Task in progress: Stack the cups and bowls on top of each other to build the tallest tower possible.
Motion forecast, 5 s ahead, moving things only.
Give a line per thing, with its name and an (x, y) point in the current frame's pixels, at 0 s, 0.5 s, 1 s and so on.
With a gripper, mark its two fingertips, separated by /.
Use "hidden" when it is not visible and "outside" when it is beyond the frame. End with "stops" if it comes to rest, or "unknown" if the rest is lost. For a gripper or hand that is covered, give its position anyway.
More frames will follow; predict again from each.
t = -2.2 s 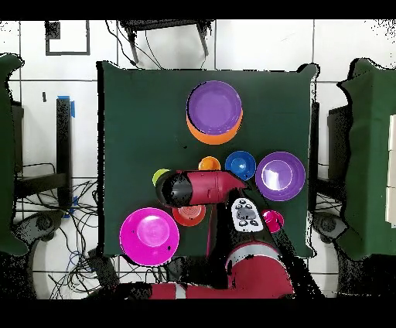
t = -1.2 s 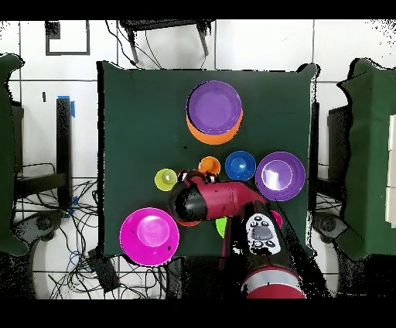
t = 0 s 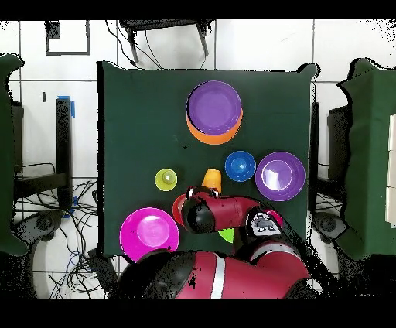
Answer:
small orange cup: (212, 181) (215, 183) (220, 182) (224, 185) (227, 184) (230, 178) (231, 176) (219, 179) (204, 175) (200, 154) (203, 129)
blue cup: (240, 166) (240, 166) (240, 165) (241, 165) (242, 164) (246, 152) (249, 139) stops
gripper: (198, 186)/(209, 187) (198, 187)/(209, 188) (205, 184)/(216, 185) (212, 183)/(224, 184) (217, 177)/(228, 177) (224, 175)/(224, 175) (221, 176)/(221, 176) (209, 184)/(209, 184) (191, 176)/(191, 176) (190, 151)/(190, 151) (191, 127)/(191, 127)

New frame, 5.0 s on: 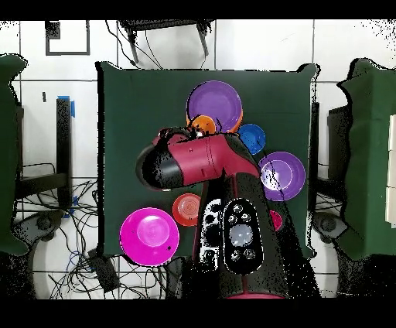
small orange cup: (203, 127) (208, 115) (214, 101) (215, 95) (212, 92) (210, 85) (210, 88) hidden hidden hidden (216, 97)
gripper: (191, 128)/(191, 128) (194, 116)/(194, 116) (202, 99)/(202, 99) (203, 94)/(203, 94) (198, 92)/(198, 92) (198, 82)/(198, 82) (199, 88)/(199, 88) (199, 97)/(199, 97) (199, 97)/(199, 97) (201, 97)/(201, 97) (206, 96)/(206, 96)

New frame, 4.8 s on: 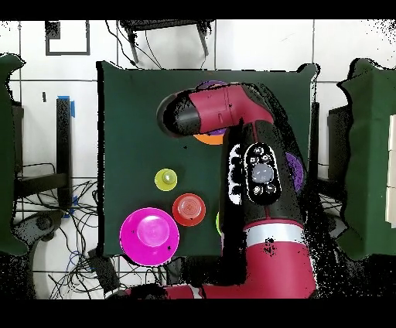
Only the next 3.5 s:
small orange cup: (215, 97) (219, 97) (218, 99) (218, 102) (219, 102) (219, 103) (218, 107) (218, 107)
gripper: (204, 96)/(204, 96) (207, 96)/(207, 96) (206, 97)/(206, 97) (205, 102)/(205, 102) (208, 102)/(208, 102) (208, 102)/(208, 102) (208, 105)/(210, 105) (202, 106)/(215, 106)

